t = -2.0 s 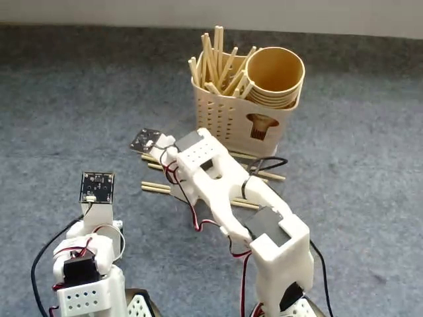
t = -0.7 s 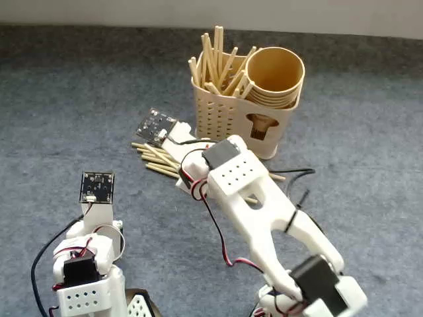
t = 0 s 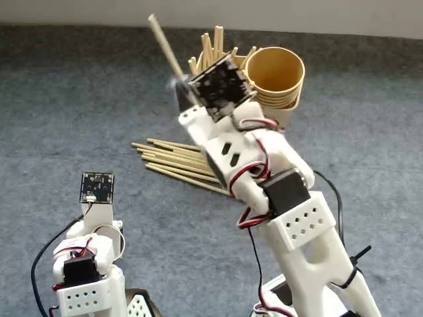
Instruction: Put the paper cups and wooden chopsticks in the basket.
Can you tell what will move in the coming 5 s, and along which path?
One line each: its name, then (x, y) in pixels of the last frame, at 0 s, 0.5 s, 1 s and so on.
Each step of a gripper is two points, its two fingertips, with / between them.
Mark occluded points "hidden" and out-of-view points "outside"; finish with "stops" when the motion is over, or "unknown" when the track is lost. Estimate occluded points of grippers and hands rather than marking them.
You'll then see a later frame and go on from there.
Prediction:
wooden chopstick: (184, 81) (213, 36) (221, 59) (219, 92) stops
wooden chopstick: (201, 183) (201, 183) (201, 183) (201, 183) (201, 183) (201, 183) (200, 185) (196, 190) (194, 175) (202, 132) (209, 89)
right gripper: (176, 81)/(184, 77) (202, 14)/(213, 13) (211, 39)/(222, 34) (204, 82)/(223, 70) (190, 147)/(206, 135) (191, 179)/(204, 167) (190, 190)/(200, 178) (191, 191)/(195, 186) (192, 177)/(197, 172) (199, 133)/(205, 129) (205, 89)/(213, 87)

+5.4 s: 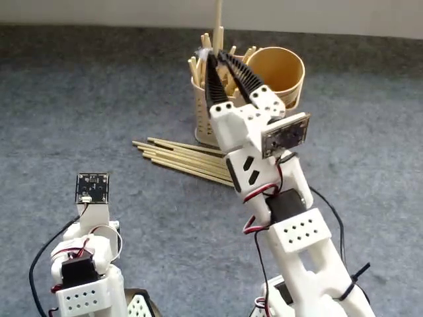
wooden chopstick: (215, 54) (204, 64) (193, 74) (190, 79) (194, 80) (197, 82) stops
wooden chopstick: (206, 177) (206, 177) (206, 177) (206, 177) (206, 177) (206, 177) (203, 178) (199, 181) (197, 177) (195, 173) (186, 131)
wooden chopstick: (198, 170) (198, 170) (198, 170) (198, 170) (198, 170) (198, 170) (200, 175) (202, 184) stops
wooden chopstick: (198, 166) (198, 166) (198, 166) (198, 166) (198, 166) (198, 166) (197, 170) (196, 176) stops
right gripper: (210, 54)/(220, 52) (204, 57)/(217, 53) (197, 61)/(215, 54) (192, 85)/(210, 77) (187, 123)/(204, 113) (182, 162)/(198, 149) (183, 176)/(195, 166) (187, 175)/(193, 169) (188, 171)/(193, 167) (184, 162)/(189, 158) (176, 123)/(183, 121)

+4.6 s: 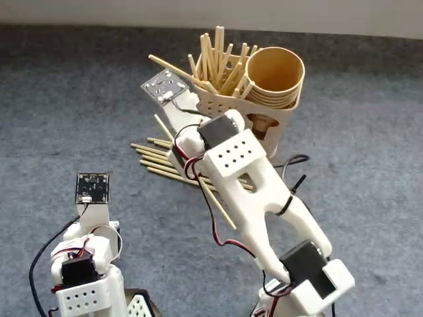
wooden chopstick: (195, 172) (183, 120) (179, 76) (208, 59) (230, 55) (228, 92) stops
wooden chopstick: (203, 186) (203, 186) (203, 186) (203, 186) (203, 186) (203, 186) (203, 186) (203, 186) (199, 185) (195, 185) (191, 182)
right gripper: (183, 160)/(188, 156) (175, 114)/(182, 112) (174, 74)/(182, 72) (203, 54)/(211, 52) (222, 42)/(233, 38) (198, 71)/(217, 59) (171, 120)/(188, 107) (177, 168)/(192, 154) (181, 174)/(193, 163) (185, 180)/(193, 171) (187, 183)/(192, 177)

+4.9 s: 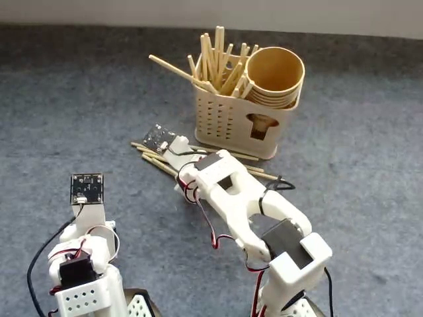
wooden chopstick: (192, 184) (185, 173) (178, 163) (197, 115) (221, 59) (229, 53) (228, 79) (227, 99) stops
wooden chopstick: (197, 184) (190, 178) (184, 172) (201, 124) (223, 66) (229, 62) (227, 86) (225, 94) stops
right gripper: (188, 185)/(194, 178) (181, 175)/(187, 169) (173, 163)/(180, 158) (191, 108)/(200, 104) (216, 42)/(227, 41) (225, 27)/(240, 25) (221, 49)/(243, 42) (207, 82)/(229, 71) (192, 125)/(211, 113) (176, 169)/(192, 155) (183, 173)/(199, 159)

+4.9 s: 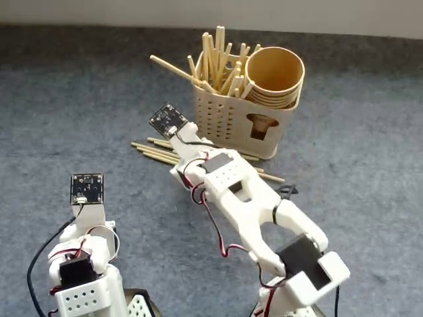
wooden chopstick: (197, 170) (197, 170) (194, 180) (196, 182) (193, 176) (186, 163) (181, 148) (195, 117) (210, 85) (217, 77) (220, 85)
wooden chopstick: (192, 164) (192, 164) (190, 172) (192, 174) (187, 166) (179, 151) (173, 133) (189, 103) (206, 72) (214, 67) (216, 78)
right gripper: (183, 172)/(199, 158) (185, 176)/(200, 162) (186, 176)/(192, 169) (185, 175)/(190, 169) (181, 169)/(187, 162) (176, 159)/(182, 151) (172, 145)/(179, 137) (185, 108)/(194, 101) (197, 71)/(209, 66) (201, 66)/(213, 61) (198, 82)/(210, 76)

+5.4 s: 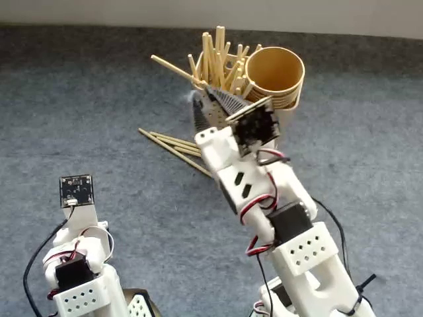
wooden chopstick: (185, 158) (185, 158) (185, 158) (185, 158) (186, 159) (182, 159) (172, 157) (162, 148) (164, 133) (174, 107) (207, 46)
right gripper: (196, 95)/(208, 89) (172, 135)/(184, 125) (171, 159)/(183, 148) (178, 164)/(189, 153) (181, 163)/(189, 155) (179, 160)/(184, 156) (170, 158)/(174, 154) (159, 149)/(165, 145) (160, 132)/(167, 130) (170, 103)/(178, 101) (203, 32)/(213, 33)

